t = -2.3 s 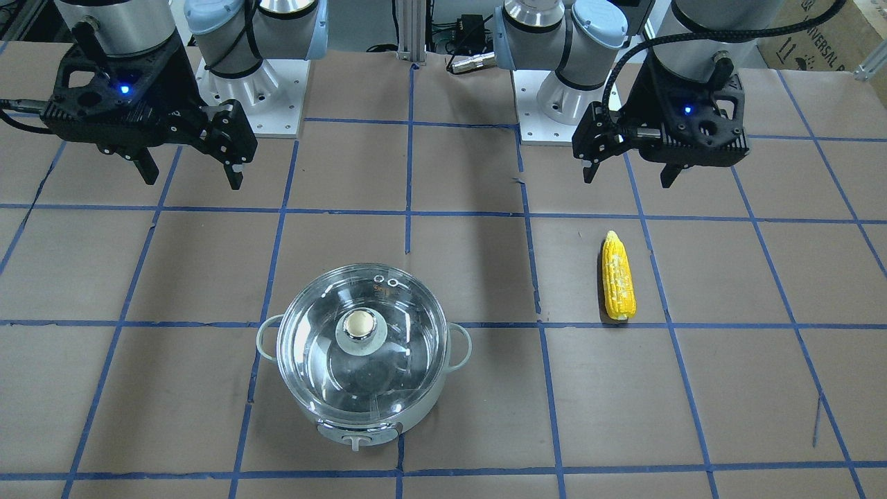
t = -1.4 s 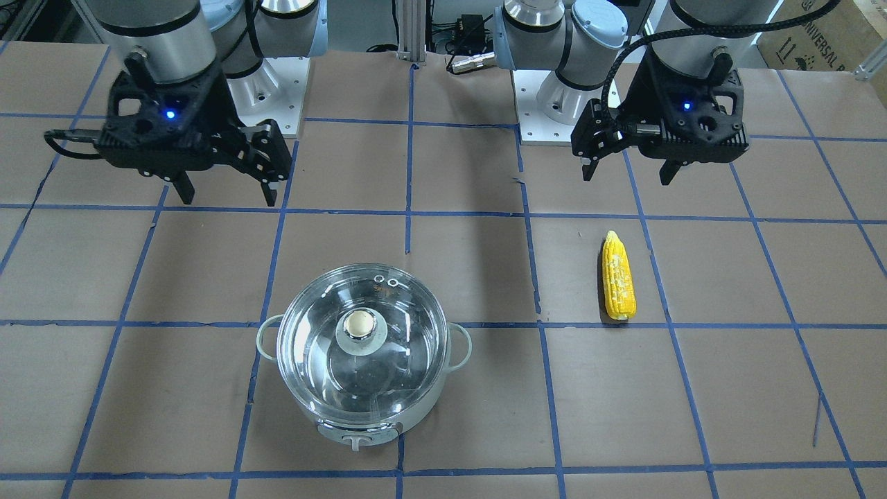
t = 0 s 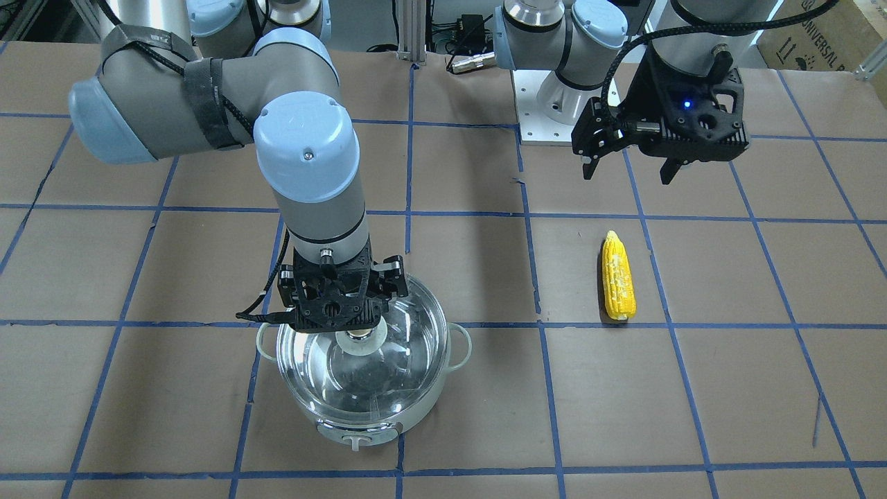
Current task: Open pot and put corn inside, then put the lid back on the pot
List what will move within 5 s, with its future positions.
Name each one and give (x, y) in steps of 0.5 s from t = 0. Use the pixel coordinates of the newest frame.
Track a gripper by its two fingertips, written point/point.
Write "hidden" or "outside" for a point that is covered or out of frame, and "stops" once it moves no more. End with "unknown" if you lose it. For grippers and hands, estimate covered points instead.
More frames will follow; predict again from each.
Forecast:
glass pot lid: (363, 341) (363, 341) (363, 341) (363, 341) (363, 341) (363, 341) (363, 341) (361, 341) (333, 329) (257, 292) (180, 255)
robot's right gripper: (382, 308)/(319, 313) (384, 315)/(323, 320) (389, 318)/(330, 322) (387, 321)/(331, 326) (385, 331)/(328, 335) (380, 334)/(323, 338) (386, 332)/(331, 336) (376, 335)/(343, 338) (368, 328)/(331, 331) (269, 269)/(220, 271) (143, 217)/(88, 216)

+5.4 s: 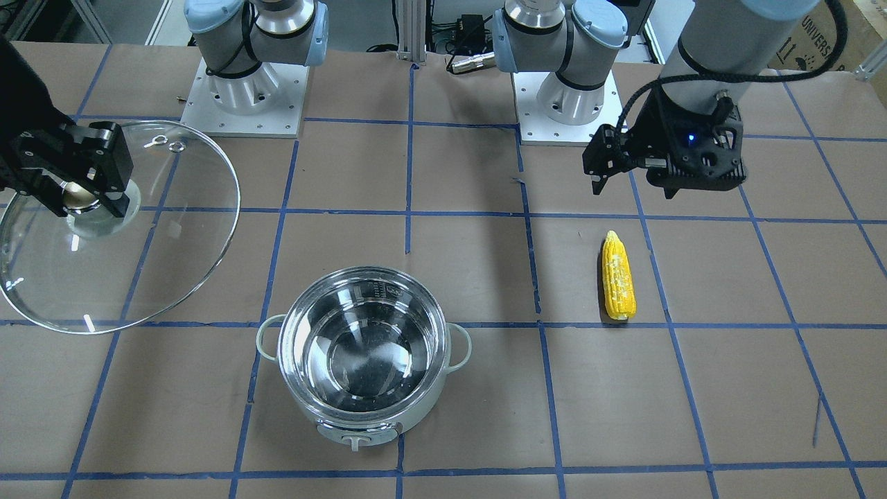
glass pot lid: (119, 226) (98, 238) (76, 250) (55, 261) (42, 268) (45, 269) (47, 270) (50, 270) (55, 270) (61, 269) (128, 285)
yellow corn cob: (617, 276) (617, 276) (617, 276) (616, 276) (603, 278) (563, 282) (521, 286) (445, 308) (407, 333) (369, 358) (359, 357)
robot's left gripper: (662, 193)/(597, 190) (659, 257)/(606, 252) (644, 287)/(597, 278) (637, 285)/(593, 279) (627, 290)/(606, 287) (600, 298)/(587, 296) (532, 296)/(516, 294) (429, 329)/(412, 328) (385, 356)/(370, 354) (408, 362)/(359, 357) (484, 344)/(417, 340)
robot's right gripper: (124, 212)/(73, 211) (80, 238)/(30, 234) (66, 244)/(17, 239) (58, 243)/(7, 238) (43, 253)/outside (49, 252)/outside (50, 254)/outside (51, 255)/outside (52, 255)/outside (64, 253)/(12, 248) (104, 256)/(54, 252)

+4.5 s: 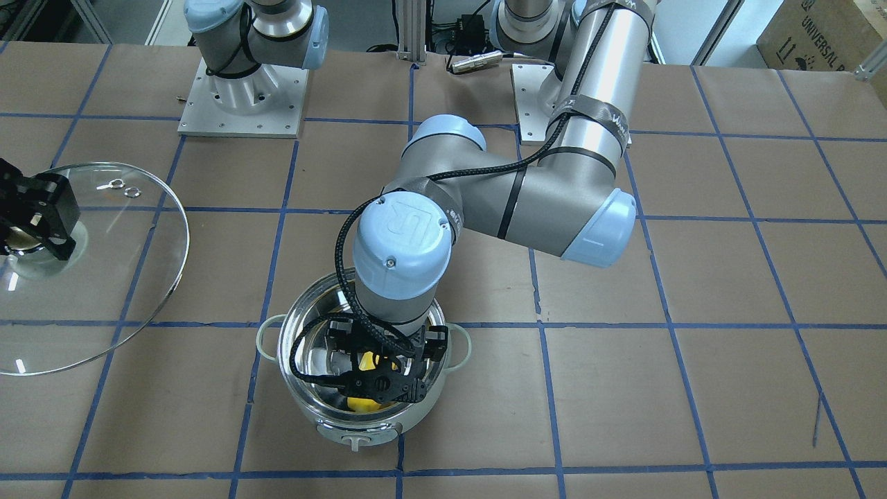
glass pot lid: (61, 269) (135, 286) (209, 303) (278, 310) (327, 318) (362, 329) (367, 332) stops
yellow corn cob: (366, 360) (358, 357) (350, 353) stops
robot's left gripper: (412, 361)/(360, 356) (493, 342)/(427, 338) (623, 286)/(554, 279) (663, 193)/(594, 188) (675, 190)/(602, 186) (656, 188)/(583, 182) stops
robot's right gripper: (66, 253)/(14, 248) (112, 259)/(62, 254) (216, 293)/(173, 289) (295, 304)/(256, 300) (345, 310)/(309, 307) (376, 322)/(342, 319) (382, 326)/(348, 323) (380, 328)/(347, 325) (378, 330)/(344, 327) stops

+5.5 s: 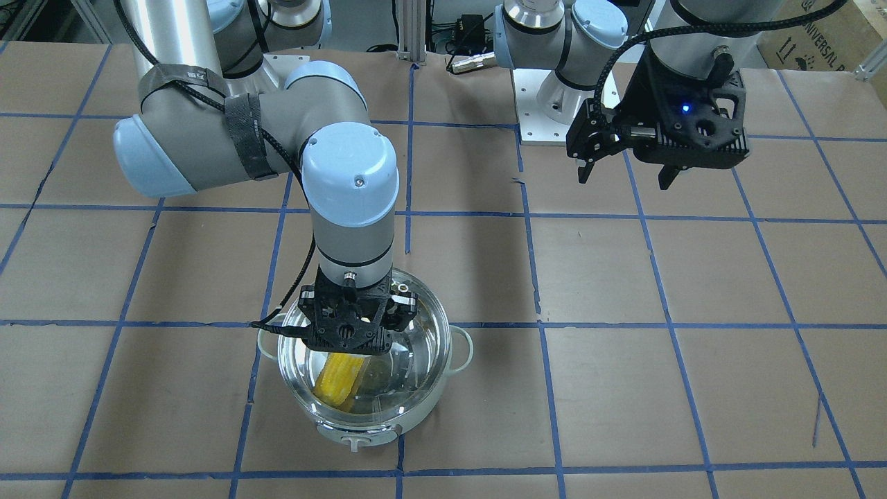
robot's right gripper: (377, 339)/(343, 336) (392, 340)/(329, 335) (379, 330)/(312, 324) (296, 275)/(218, 268) (241, 184)/(165, 183) (246, 154)/(176, 154) (241, 181)/(167, 181) (237, 199)/(162, 200) (231, 220)/(154, 220) (233, 226)/(156, 226) (230, 219)/(153, 219)

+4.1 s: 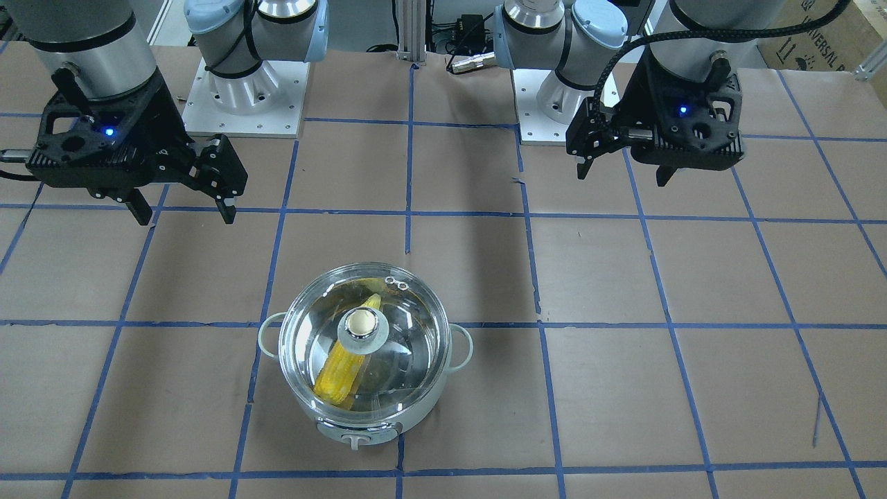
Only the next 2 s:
robot's right gripper: (231, 222)/(154, 222) (232, 226)/(155, 227) (232, 211)/(155, 211) (235, 191)/(159, 191) (234, 187)/(159, 187)

